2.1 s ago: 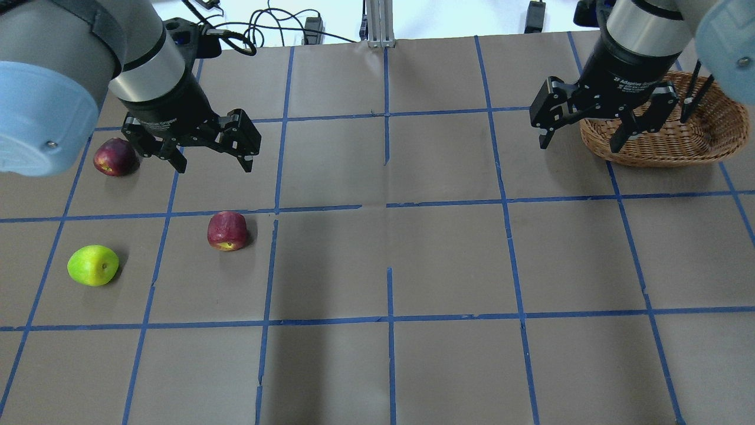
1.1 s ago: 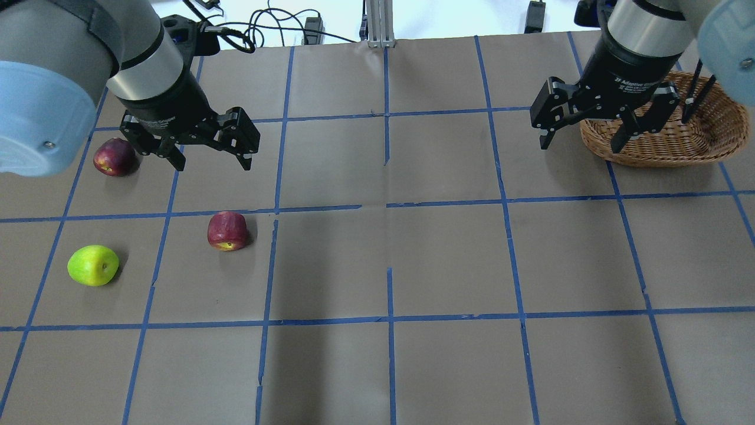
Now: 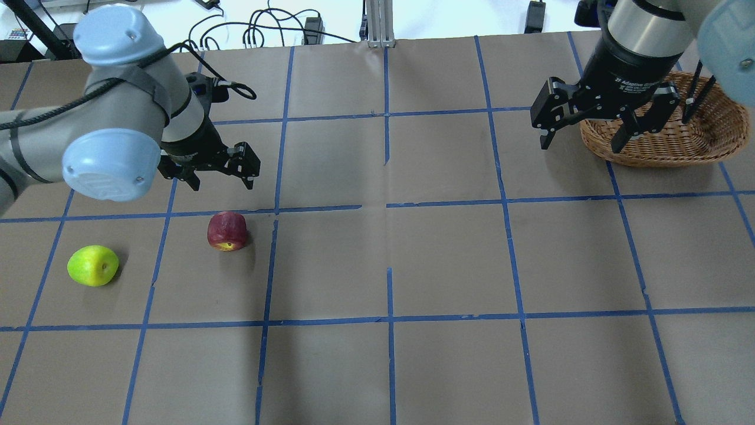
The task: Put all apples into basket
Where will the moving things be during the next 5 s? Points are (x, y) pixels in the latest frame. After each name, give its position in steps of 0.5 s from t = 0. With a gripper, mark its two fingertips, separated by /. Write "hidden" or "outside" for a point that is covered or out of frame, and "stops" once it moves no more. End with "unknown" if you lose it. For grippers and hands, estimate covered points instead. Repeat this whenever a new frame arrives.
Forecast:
red apple: (228, 231) (228, 231) (228, 231) (234, 229) (265, 220) (296, 210) (331, 203) (383, 208) (391, 210) stops
robot's left gripper: (200, 186)/(249, 184) (215, 210)/(258, 210) (202, 222)/(244, 223) (205, 232)/(246, 230) (209, 233)/(248, 231) (232, 217)/(265, 213) (325, 208)/(357, 197) (371, 214)/(403, 201) (356, 191)/(397, 177) (245, 176)/(292, 170) (120, 180)/(167, 187)
robot's right gripper: (545, 145)/(610, 148) (547, 143)/(613, 147) (549, 142)/(615, 146) (550, 137)/(617, 142) (552, 135)/(620, 140) (552, 136)/(619, 141) (553, 133)/(619, 139) (551, 138)/(617, 143) (544, 145)/(606, 149) (506, 128)/(559, 133) (414, 160)/(461, 160)

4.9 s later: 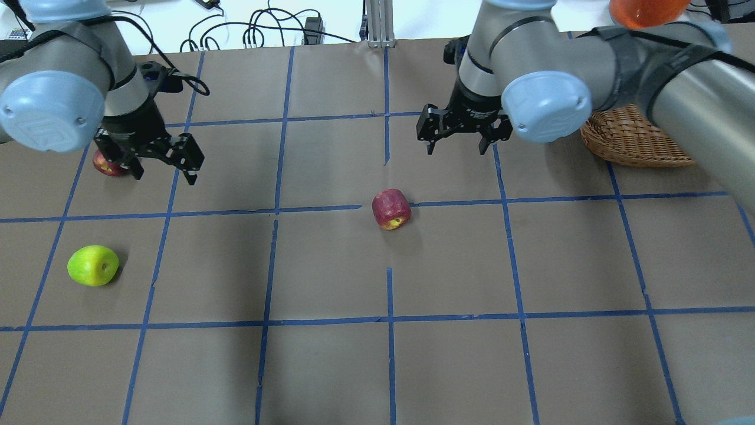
red apple: (392, 209) (392, 209) (392, 209) (391, 209) (391, 209) (395, 202) (479, 166) (595, 120) (682, 109) (704, 119) (707, 118)
green apple: (93, 266) (93, 266) (93, 266) (93, 266) (93, 265) (91, 259) (164, 233) (266, 198) (357, 191) (379, 202) (382, 204)
robot's left gripper: (147, 176)/(196, 180) (73, 193)/(113, 205) (73, 225)/(111, 234) (71, 246)/(108, 253) (79, 261)/(115, 266) (84, 259)/(112, 262) (109, 209)/(141, 209) (230, 182)/(263, 172) (342, 196)/(371, 183) (363, 208)/(394, 194) (338, 180)/(378, 161)
robot's right gripper: (436, 149)/(483, 150) (387, 180)/(431, 180) (377, 195)/(419, 194) (370, 204)/(411, 203) (368, 214)/(407, 212) (378, 211)/(410, 209) (442, 145)/(477, 145) (580, 94)/(619, 95) (658, 112)/(696, 110) (683, 125)/(720, 122) (685, 118)/(732, 114)

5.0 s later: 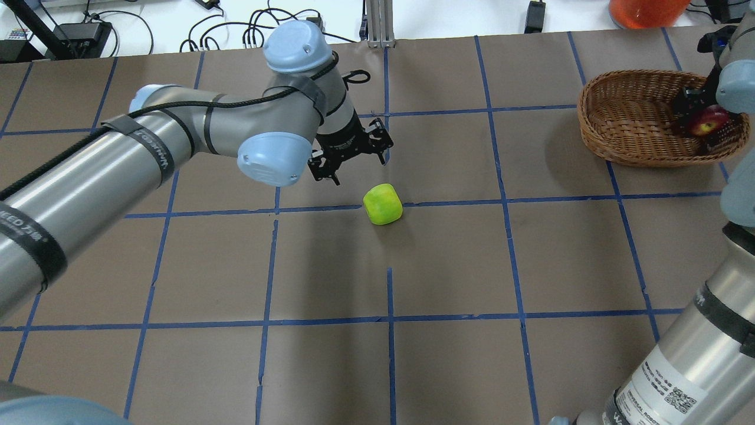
green apple: (382, 204) (382, 204) (382, 204) (382, 204) (382, 204) (382, 204) (384, 203) (409, 183) (482, 125) (567, 96) (636, 101)
dark red apple: hidden (116, 157) (116, 157) (116, 157) (116, 157) (116, 157) (114, 165) (137, 179) (218, 186) (297, 192) (357, 202)
robot's left gripper: (337, 180)/(378, 161) (214, 146)/(257, 135) (126, 125)/(164, 132) (100, 120)/(133, 133) (99, 143)/(130, 156) (103, 155)/(132, 167) (100, 163)/(129, 169) (111, 190)/(144, 189) (186, 198)/(224, 193) (303, 193)/(340, 190) (358, 212)/(394, 208)
robot's right gripper: (685, 118)/(732, 113) (675, 98)/(725, 92) (570, 92)/(620, 94) (438, 144)/(485, 145) (378, 176)/(422, 173) (357, 200)/(399, 194) (358, 211)/(398, 204) (376, 199)/(406, 192) (438, 135)/(472, 132) (574, 90)/(610, 90) (642, 103)/(677, 102)

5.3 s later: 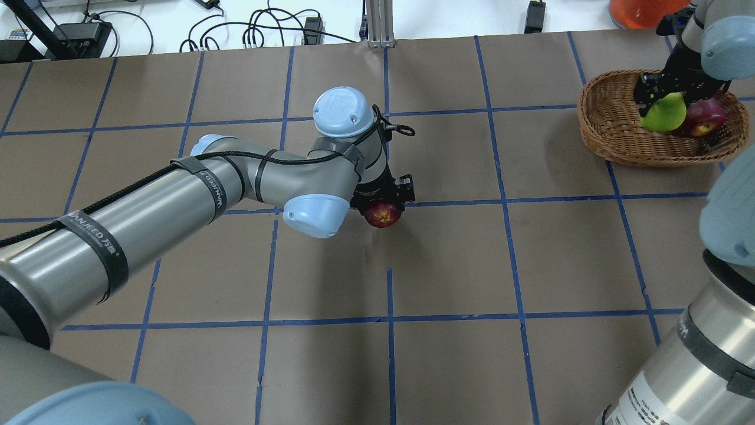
dark red apple: (382, 210) (386, 207) (386, 207) (386, 207) (386, 207) (386, 207) (386, 207) (388, 205) (440, 170) (492, 135) (543, 101)
robot's left gripper: (366, 211)/(401, 207) (363, 203)/(405, 198) (311, 192)/(360, 185) (209, 180)/(268, 178) (186, 163)/(245, 164) (184, 138)/(244, 139) (185, 133)/(245, 135) stops
robot's right gripper: (644, 112)/(679, 110) (648, 114)/(682, 112) (651, 107)/(696, 104) (602, 93)/(650, 89) (466, 131)/(512, 127) (393, 177)/(436, 173) (368, 194)/(410, 191) (367, 207)/(407, 203) (370, 211)/(404, 209) (388, 177)/(423, 178) (518, 102)/(557, 106)

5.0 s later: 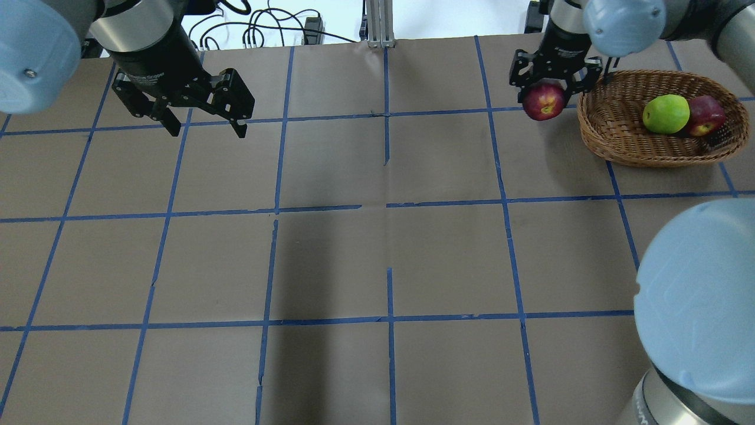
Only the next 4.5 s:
dark red apple: (544, 100) (624, 100) (631, 106) (629, 112) stops
robot's right gripper: (519, 102)/(558, 106) (606, 99)/(646, 101) (616, 117)/(654, 117) (610, 116)/(648, 116) (614, 104)/(661, 103) (603, 91)/(661, 90) (573, 115)/(636, 110) (549, 138)/(612, 131) (537, 149)/(600, 146) (542, 151)/(607, 148)

